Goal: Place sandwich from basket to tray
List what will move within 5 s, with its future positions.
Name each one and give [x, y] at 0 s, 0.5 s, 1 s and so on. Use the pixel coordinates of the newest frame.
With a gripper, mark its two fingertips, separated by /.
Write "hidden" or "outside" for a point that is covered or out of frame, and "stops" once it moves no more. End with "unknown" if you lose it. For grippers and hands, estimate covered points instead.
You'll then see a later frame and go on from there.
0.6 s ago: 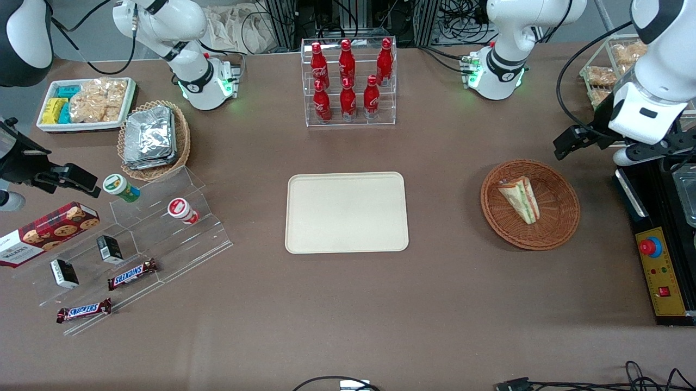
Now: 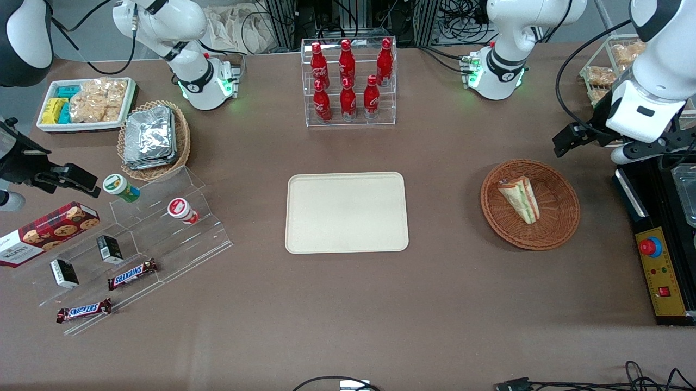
wrapped triangular sandwich: [521, 199] [521, 199] [521, 199] [521, 199] [521, 199] [533, 188] [554, 167] [567, 151] [515, 155] [422, 171] [395, 196]
gripper: [559, 153]/[598, 143] [549, 159]/[587, 149] [527, 189]/[555, 177] [512, 202]/[536, 191] [508, 206]/[530, 195] [514, 202]/[523, 197] [538, 174]/[544, 171] [571, 152]/[579, 149] [511, 155]/[519, 153] [409, 150]/[417, 149] [387, 185]/[394, 185]

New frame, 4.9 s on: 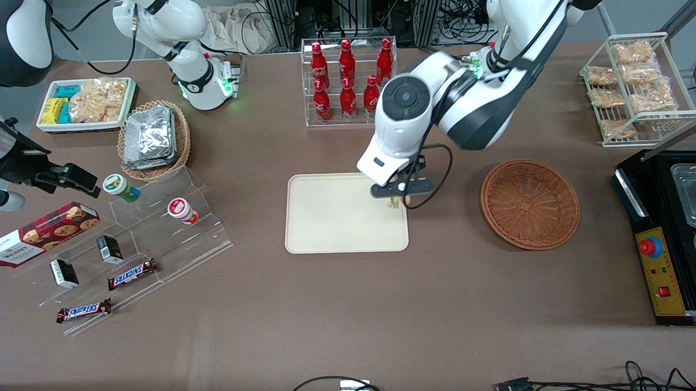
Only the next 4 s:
wrapped triangular sandwich: [396, 194] [393, 202] [390, 209] stops
gripper: [390, 178]/[397, 177] [387, 198]/[394, 198] [386, 207]/[392, 207] [380, 208]/[399, 208] [376, 209]/[406, 207] [407, 192]/[442, 186] [522, 169]/[560, 154] [565, 147]/[602, 134] [584, 145]/[620, 134]

